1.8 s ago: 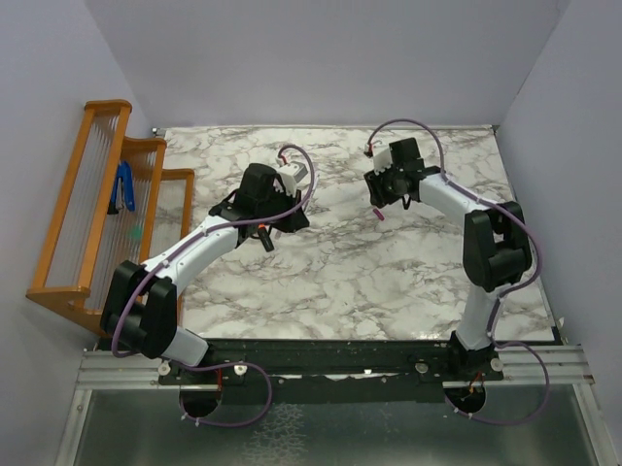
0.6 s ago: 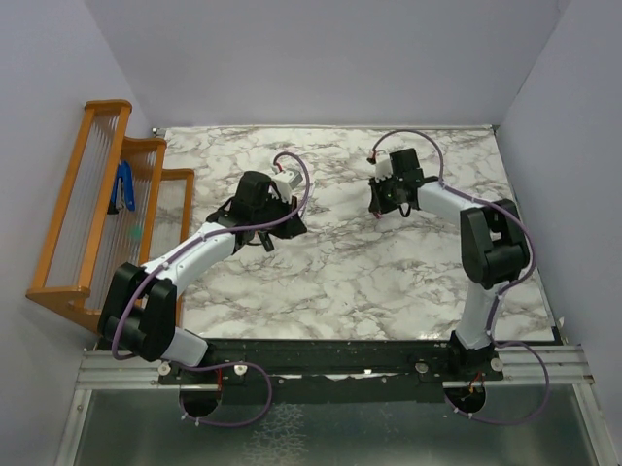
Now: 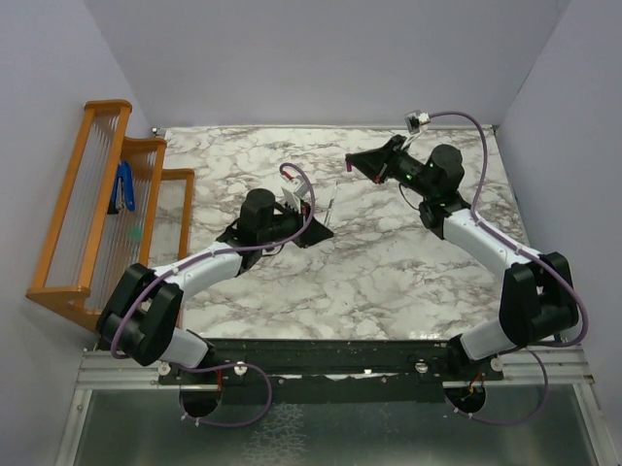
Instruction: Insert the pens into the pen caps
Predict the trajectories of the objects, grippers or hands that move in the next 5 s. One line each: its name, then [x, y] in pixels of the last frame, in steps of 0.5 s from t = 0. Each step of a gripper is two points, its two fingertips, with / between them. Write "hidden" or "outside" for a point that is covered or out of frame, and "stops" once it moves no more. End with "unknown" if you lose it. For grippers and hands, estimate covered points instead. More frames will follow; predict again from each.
purple pen cap: [349, 166] [345, 166] [344, 166] [343, 166] [343, 164] [343, 162] [343, 164] [344, 164] [341, 167] [338, 167] [331, 159]
white pen: [330, 206] [336, 199] [338, 197] [338, 195] [339, 195] [339, 194] [338, 193] [337, 192] [335, 190] [332, 188] [326, 182]
robot's left gripper: [333, 233]/[333, 233] [341, 229]/[341, 229] [342, 225]/[342, 225] [343, 222]/[343, 222] [343, 222]/[343, 222] [343, 222]/[343, 222] [341, 220]/[341, 220] [339, 217]/[339, 217] [339, 213]/[339, 213] [335, 209]/[335, 209] [331, 209]/[331, 209]
robot's right gripper: [348, 157]/[349, 157] [343, 156]/[344, 156] [346, 154]/[347, 154] [343, 156]/[343, 156] [341, 157]/[342, 157] [344, 151]/[344, 151] [344, 153]/[344, 153] [343, 155]/[344, 155] [341, 159]/[342, 159] [340, 162]/[341, 162] [338, 167]/[338, 167]

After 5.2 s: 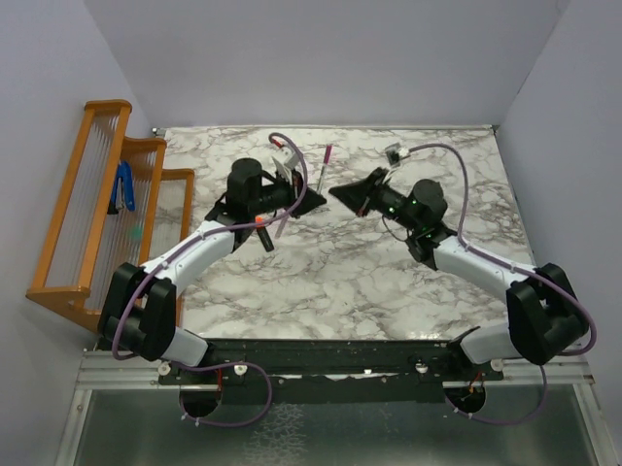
purple pen cap: [328, 153] [318, 131] [320, 154] [322, 162] [322, 164] [322, 164] [323, 163] [323, 169] [313, 178] stops
white pen: [322, 178] [314, 155] [315, 176] [316, 183] [316, 184] [316, 184] [318, 183] [318, 188] [314, 195] stops
robot's left gripper: [326, 198]/[326, 198] [319, 168]/[319, 168] [319, 202]/[319, 202] [320, 206]/[320, 206] [320, 206]/[320, 206] [320, 206]/[320, 206] [321, 203]/[321, 203] [321, 207]/[321, 207] [321, 213]/[321, 213] stops
robot's right gripper: [329, 191]/[330, 190] [318, 232]/[322, 230] [329, 145]/[340, 133] [318, 142]/[325, 132] [314, 150]/[318, 141] [312, 153]/[313, 151] [313, 153]/[314, 151] [312, 160]/[313, 157] [299, 167]/[300, 164] stops

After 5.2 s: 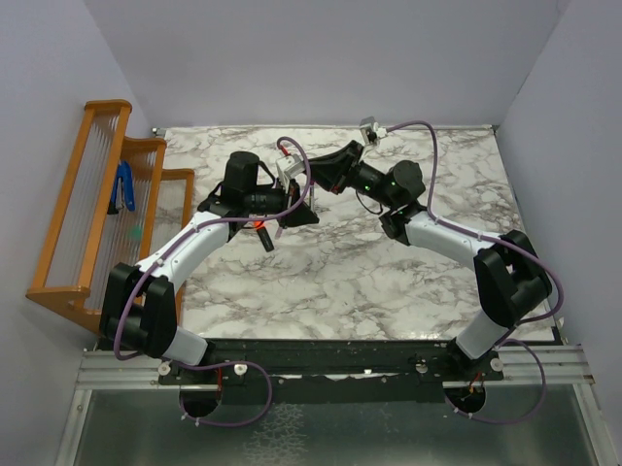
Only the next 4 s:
purple pen cap: [312, 182] [311, 179] [301, 170] [296, 181] [298, 203] hidden hidden [302, 211] [302, 211]
white pen: [312, 198] [311, 195] [301, 191] [294, 201] [293, 217] hidden hidden [294, 228] [294, 228]
robot's left gripper: [318, 216]/[318, 216] [320, 211]/[320, 211] [312, 214]/[312, 214] [296, 210]/[296, 210] [295, 244]/[295, 244] [291, 242]/[294, 243] [286, 229]/[300, 234] [244, 163]/[279, 173] [215, 168]/[250, 175]
robot's right gripper: [298, 171]/[299, 168] [298, 169]/[299, 167] [295, 167]/[297, 164] [311, 154]/[325, 146] [358, 163]/[383, 158] [375, 176]/[403, 173] [373, 194]/[402, 190] [378, 185]/[412, 183] [384, 181]/[419, 181]

